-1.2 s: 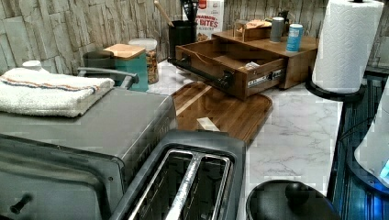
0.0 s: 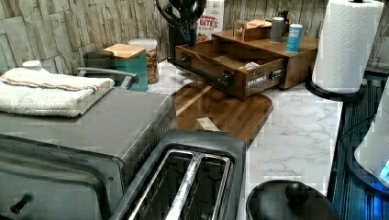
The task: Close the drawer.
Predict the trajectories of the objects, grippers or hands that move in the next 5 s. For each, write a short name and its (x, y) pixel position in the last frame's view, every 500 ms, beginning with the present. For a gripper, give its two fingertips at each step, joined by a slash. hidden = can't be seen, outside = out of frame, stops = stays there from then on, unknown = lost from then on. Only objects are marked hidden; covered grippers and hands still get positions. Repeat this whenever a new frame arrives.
wooden drawer with black handle: (230, 65) (230, 65) (230, 65) (230, 65) (230, 65) (230, 65) (238, 63) (252, 60) (263, 57) stops
black robot gripper: (189, 46)/(193, 46) (187, 64)/(191, 63) (173, 67)/(176, 67) (171, 69)/(174, 69) (176, 70)/(179, 70) (181, 71)/(184, 70) (192, 68)/(196, 67) (208, 63)/(212, 62) (222, 58)/(226, 58) (225, 57)/(229, 57) (226, 57)/(229, 57)

